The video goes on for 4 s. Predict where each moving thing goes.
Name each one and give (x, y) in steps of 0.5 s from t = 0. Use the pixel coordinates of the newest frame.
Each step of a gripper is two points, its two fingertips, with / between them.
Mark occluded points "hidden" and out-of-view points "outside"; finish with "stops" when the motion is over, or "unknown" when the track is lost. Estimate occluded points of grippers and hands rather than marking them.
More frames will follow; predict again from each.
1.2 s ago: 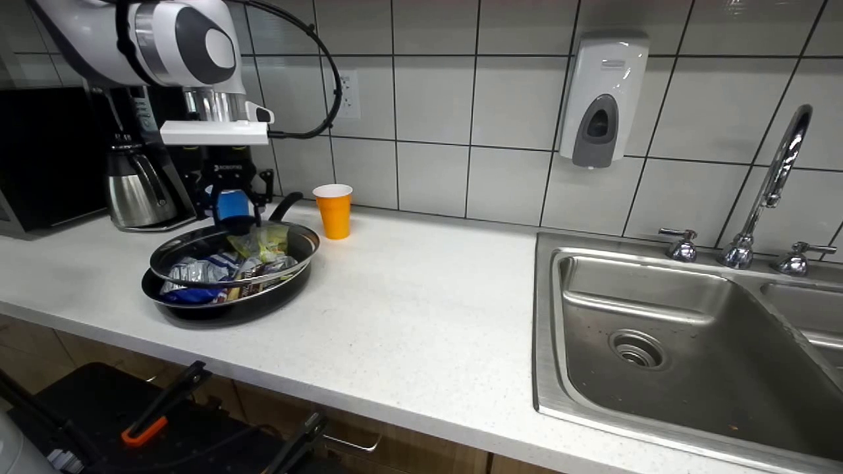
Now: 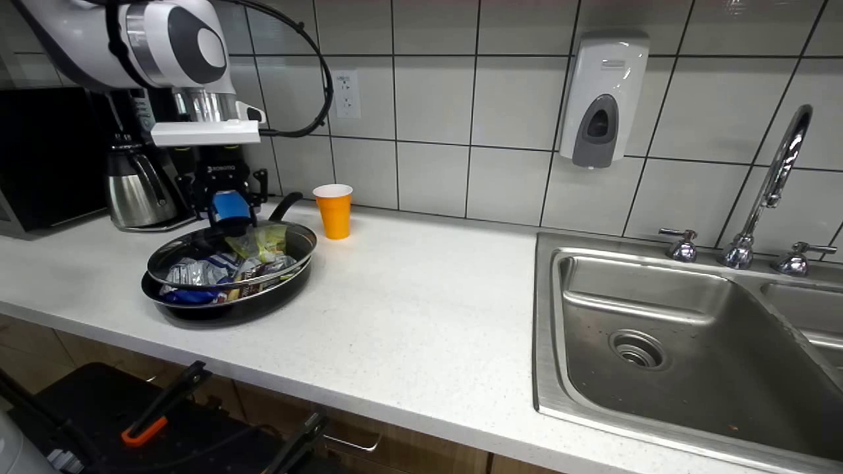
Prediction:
gripper: (253, 227)/(217, 231) (251, 226)/(216, 230) (248, 228)/(212, 233) (246, 234)/(211, 238) (252, 229)/(207, 234) (262, 202)/(211, 207) (272, 195)/(221, 196) (291, 198)/(241, 196) (299, 208)/(248, 204)

